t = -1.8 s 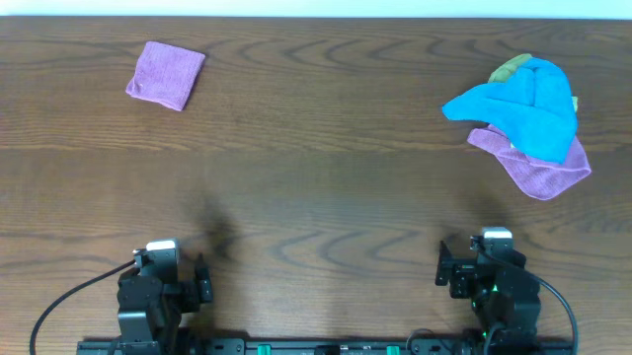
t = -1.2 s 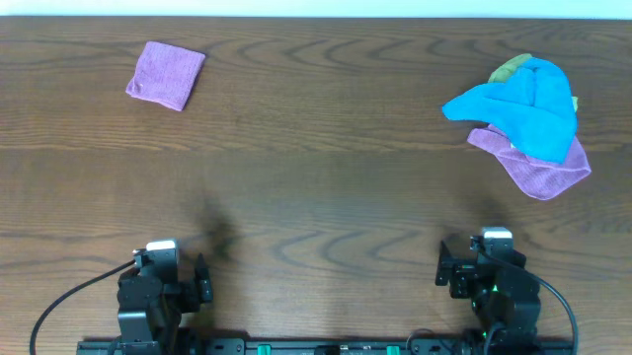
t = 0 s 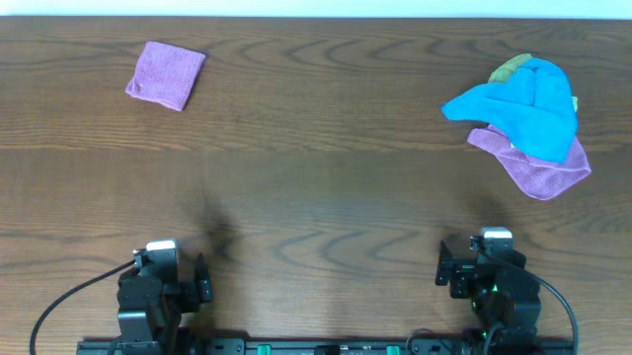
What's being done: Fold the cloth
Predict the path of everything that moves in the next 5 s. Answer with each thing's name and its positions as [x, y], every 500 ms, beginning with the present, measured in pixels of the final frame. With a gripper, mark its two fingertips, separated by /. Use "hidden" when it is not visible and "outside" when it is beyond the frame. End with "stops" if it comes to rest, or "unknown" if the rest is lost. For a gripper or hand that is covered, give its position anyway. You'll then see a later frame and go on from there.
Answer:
robot's right gripper: [443, 244]/[494, 244] [443, 244]/[494, 244] [443, 244]/[493, 244] [443, 244]/[494, 244] [443, 244]/[494, 244] [443, 244]/[494, 244] [445, 244]/[496, 245] [491, 205]/[550, 219] [520, 147]/[581, 168] [518, 117]/[570, 137] [504, 105]/[550, 123]

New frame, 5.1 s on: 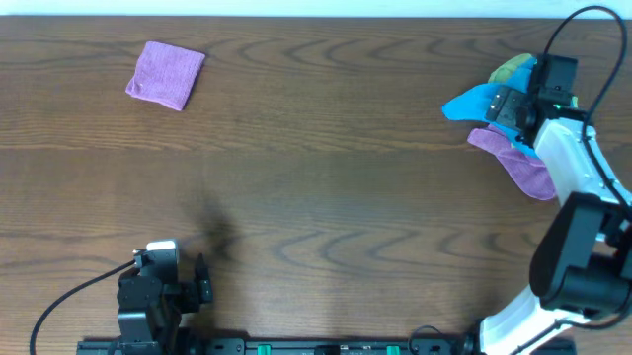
blue cloth: [523, 108] [521, 107] [514, 102] [454, 116] [379, 146] [324, 186] [323, 188] [323, 189] [324, 187] [328, 180] [339, 167]
robot's right gripper: [501, 104]/[546, 122] [509, 108]/[528, 116] [537, 83]/[537, 83] [454, 89]/[454, 89] [338, 105]/[338, 105] [357, 153]/[390, 140] [371, 164]/[417, 153] [370, 199]/[411, 193] [374, 199]/[402, 207] [383, 187]/[389, 189] [391, 123]/[402, 124]

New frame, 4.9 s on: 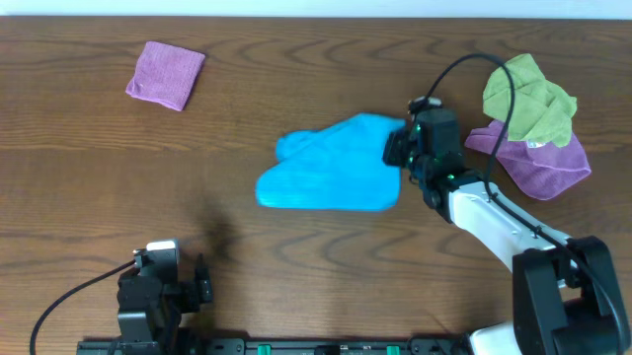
blue cloth: [338, 168] [342, 165] [345, 163] [344, 163] [344, 163] [343, 163] [343, 163] [343, 163] [344, 163] [346, 158] [343, 165]
robot's left gripper: [150, 260]/[200, 256] [150, 260]/[200, 256] [151, 259]/[201, 256] [174, 248]/[221, 248] [204, 230]/[239, 223] [233, 196]/[261, 175] [243, 206]/[265, 176] [255, 192]/[276, 164] [274, 195]/[290, 172] [289, 173]/[289, 173] [291, 146]/[291, 145]
robot's right gripper: [393, 132]/[394, 132] [389, 146]/[417, 153] [390, 179]/[413, 190] [392, 179]/[406, 188] [394, 184]/[394, 184] [391, 185]/[391, 185] [387, 186]/[387, 186] [386, 186]/[386, 186] [386, 186]/[386, 186] [385, 184]/[385, 184] [397, 175]/[397, 175]

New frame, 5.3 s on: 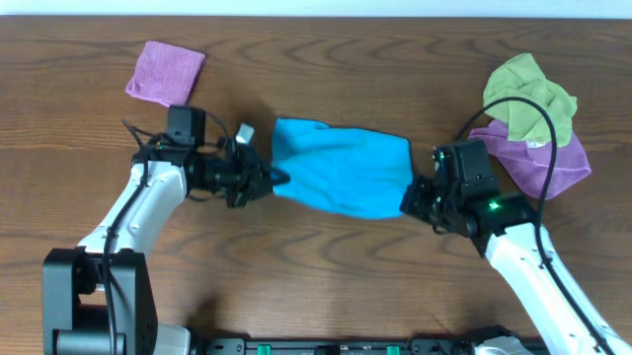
blue cloth: [341, 169] [335, 201] [332, 181] [331, 176] [331, 174] [331, 174] [331, 175] [331, 175] [331, 175] [331, 175] [325, 172]
robot's left gripper: [289, 184]/[289, 184] [276, 233]/[276, 232] [275, 201]/[276, 201] [275, 170]/[276, 169] [276, 169]/[277, 169] [254, 169]/[282, 156] [266, 149]/[275, 145] [289, 157]/[290, 157] [291, 174]/[292, 174] stops
robot's right gripper: [405, 201]/[405, 201] [409, 251]/[409, 251] [408, 191]/[408, 191] [398, 163]/[398, 163] [398, 159]/[398, 159] [390, 151]/[421, 160] [392, 156]/[427, 167] [387, 163]/[422, 178] [384, 160]/[420, 174] [378, 161]/[406, 174] [380, 165]/[380, 165]

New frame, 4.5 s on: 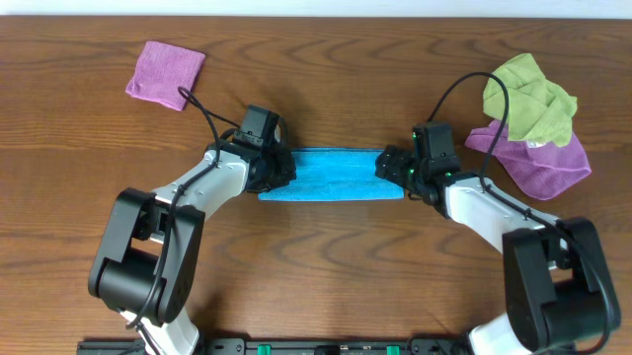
blue cloth: [331, 175] [325, 172] [318, 169] [308, 169] [300, 170] stops
robot's left gripper: [290, 174]/[291, 173] [290, 174]/[291, 174] [290, 174]/[291, 174] [290, 173]/[291, 172] [280, 163]/[280, 163] [247, 145]/[248, 145] [242, 145]/[243, 145] [224, 152]/[243, 139] [226, 162]/[259, 139] [233, 168]/[264, 143] [248, 188]/[279, 162]
robot's right gripper: [378, 161]/[406, 174] [380, 165]/[380, 165] [372, 148]/[372, 148] [318, 145]/[318, 145] [302, 151]/[302, 151] [292, 145]/[292, 145] [253, 152]/[267, 151] [255, 146]/[290, 142] [337, 148]/[379, 136] [409, 179]/[458, 167] [413, 239]/[458, 237]

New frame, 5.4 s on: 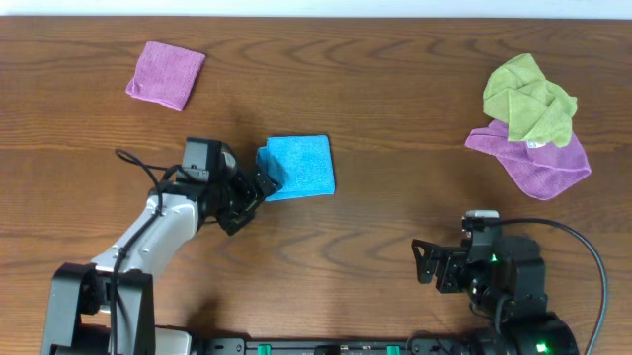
blue cloth: [296, 168] [296, 167] [300, 153] [235, 74] [189, 35] [167, 35] [148, 37] [153, 54] [158, 62] stops
robot's left gripper: [255, 212]/[282, 185] [267, 203]/[289, 177] [289, 170]/[289, 169] [249, 67]/[250, 66] [177, 31]/[178, 30] [164, 30]/[164, 29] [145, 27]/[145, 27] [156, 59]/[159, 55] [170, 85]/[176, 77] [158, 90]/[186, 61] [146, 83]/[181, 56]

